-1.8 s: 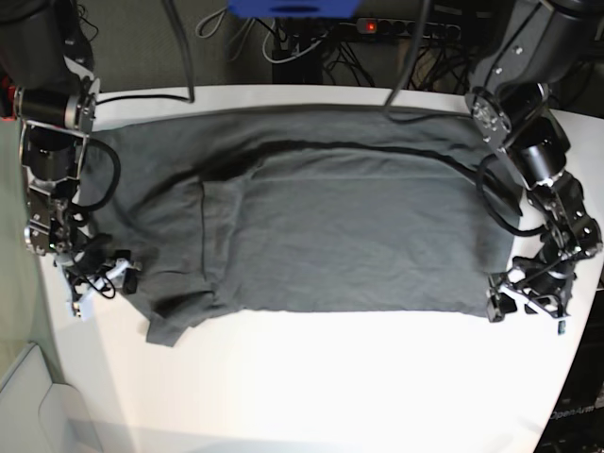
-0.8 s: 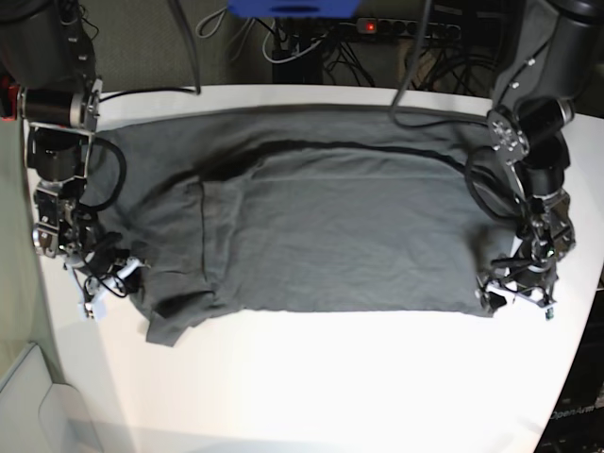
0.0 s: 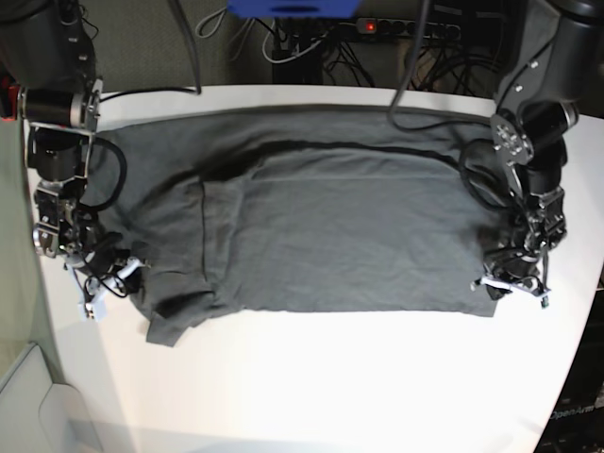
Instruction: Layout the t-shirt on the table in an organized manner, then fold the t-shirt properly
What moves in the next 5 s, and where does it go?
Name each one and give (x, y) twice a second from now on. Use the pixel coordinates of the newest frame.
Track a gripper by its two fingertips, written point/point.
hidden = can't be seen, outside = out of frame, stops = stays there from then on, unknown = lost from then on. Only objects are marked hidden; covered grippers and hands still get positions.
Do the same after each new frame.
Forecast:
dark grey t-shirt: (297, 212) (297, 212) (299, 210) (298, 200) (298, 185) (299, 173) (300, 164) (298, 157) stops
robot's left gripper: (496, 290)/(486, 294) (493, 287)/(492, 287) (506, 289)/(505, 289) (515, 281)/(514, 282) (520, 263)/(519, 263) (527, 251)/(525, 251) (538, 217)/(536, 217) (539, 184)/(537, 184) (531, 165)/(530, 165) (531, 169)/(530, 169) (539, 158)/(519, 159)
robot's right gripper: (140, 282)/(138, 282) (144, 283)/(142, 283) (131, 292)/(129, 292) (112, 272)/(110, 273) (93, 239)/(91, 240) (97, 220)/(94, 221) (89, 211)/(87, 212) (94, 189)/(92, 190) (96, 182)/(94, 183) (103, 150)/(100, 151) (105, 145)/(80, 154)

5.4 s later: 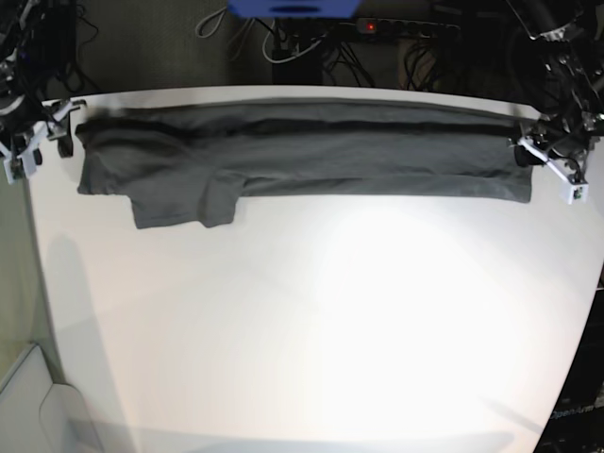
robot's left gripper: (538, 160)/(519, 161) (538, 160)/(519, 161) (533, 159)/(514, 160) (531, 159)/(512, 160) (531, 157)/(511, 158) (531, 158)/(511, 159) (530, 158)/(511, 159) (531, 158)/(511, 158) (531, 156)/(511, 157) (535, 157)/(510, 158) (553, 163)/(527, 163)
robot's right gripper: (75, 152)/(49, 159) (153, 234)/(126, 245) (158, 222)/(134, 228) (160, 218)/(137, 223) (151, 220)/(149, 221) (145, 225)/(143, 226) (150, 179)/(148, 181) (106, 162)/(103, 162) (115, 156)/(113, 156) (130, 151)/(128, 152) (130, 153)/(128, 153)

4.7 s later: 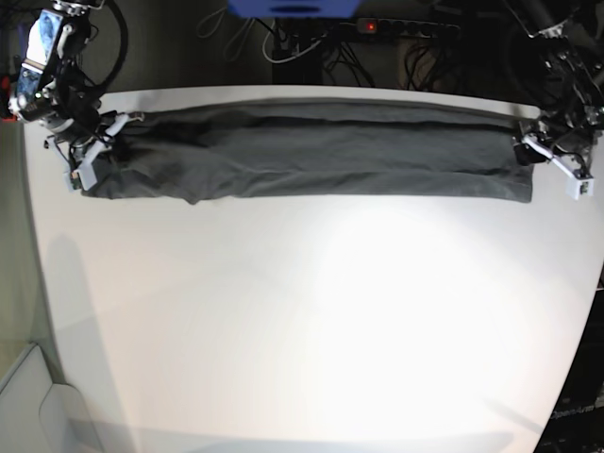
dark grey t-shirt: (306, 152) (306, 153) (306, 153) (306, 154) (303, 158) (280, 158) (264, 158) (255, 159) stops
robot's left gripper: (543, 157)/(519, 159) (544, 161)/(519, 162) (537, 168)/(513, 170) (521, 171)/(518, 172) (508, 208)/(504, 207) (414, 193)/(410, 192) (327, 178)/(323, 176) (287, 168)/(284, 165) (283, 183)/(273, 177) (338, 197)/(328, 192) (427, 166)/(407, 161)

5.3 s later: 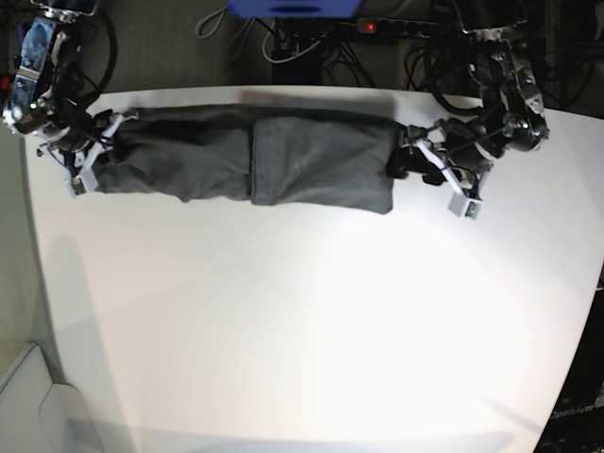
dark grey t-shirt: (249, 158) (248, 159) (247, 158) (247, 158) (242, 157) (253, 158) (272, 160) (292, 162) (304, 162) (310, 161) (314, 159)
robot's left gripper: (424, 175)/(392, 169) (416, 167)/(405, 165) (420, 164)/(420, 164) (420, 164)/(420, 164) (426, 165)/(426, 165) (426, 165)/(426, 165) (405, 172)/(405, 172) stops
robot's right gripper: (126, 152)/(114, 156) (119, 169)/(107, 174) (106, 159)/(71, 167) (116, 148)/(83, 153) (107, 153)/(103, 154) (112, 174)/(108, 176) (158, 172)/(154, 175) (238, 181)/(234, 185) (308, 163)/(305, 168) (347, 163)/(343, 168) (364, 157)/(361, 162)

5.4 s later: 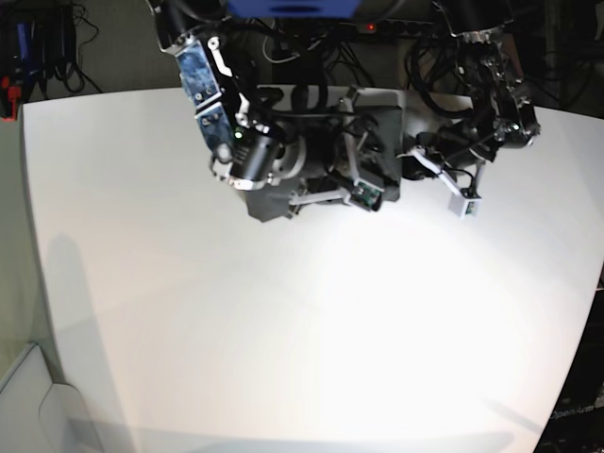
dark grey t-shirt: (317, 159) (317, 159) (317, 159) (317, 159) (317, 159) (317, 159) (316, 159) (310, 162) (299, 169) (287, 177) (268, 178)
robot's left gripper: (406, 173)/(406, 173) (424, 169)/(424, 169) (461, 153)/(454, 151) (433, 163)/(402, 152) (404, 159)/(381, 156) (401, 158)/(375, 157) (391, 158)/(362, 157) (376, 160)/(372, 160) (368, 174)/(364, 174) (345, 221)/(342, 218) (297, 224)/(295, 220)
robot's right gripper: (377, 145)/(366, 164) (379, 165)/(359, 201) (286, 192)/(264, 217) (260, 196)/(233, 224) (262, 196)/(235, 223) (260, 195)/(233, 223) (258, 191)/(232, 219) (258, 191)/(231, 219) (216, 208)/(188, 231) (171, 218)/(140, 236) (119, 219)/(87, 232)

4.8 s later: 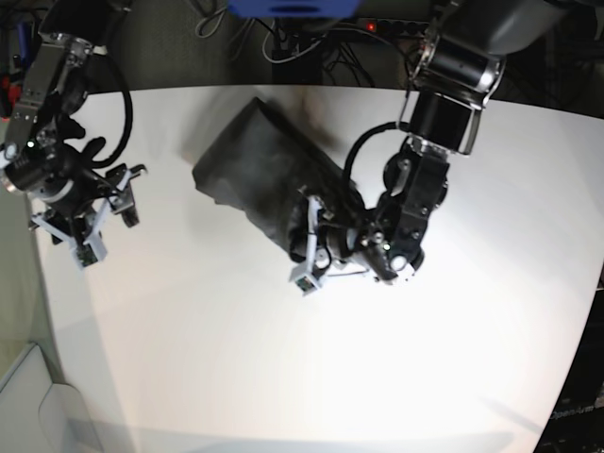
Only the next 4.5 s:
dark grey t-shirt: (279, 182) (257, 184) (246, 194) (244, 202) (244, 208) (246, 213) stops
robot's left gripper: (316, 229)/(313, 226) (274, 235)/(272, 231) (273, 247)/(272, 243) (260, 261)/(260, 257) (252, 258)/(253, 255) (240, 272)/(245, 257) (227, 332)/(227, 306) (345, 354)/(339, 341) (522, 271)/(514, 264) (532, 250)/(524, 244)
robot's right gripper: (138, 218)/(107, 232) (98, 219)/(66, 229) (80, 205)/(48, 213) (82, 200)/(51, 208) (82, 200)/(51, 207) (84, 200)/(53, 208) (90, 200)/(58, 208) (160, 221)/(133, 231) (239, 206)/(237, 207) (252, 180)/(251, 181)

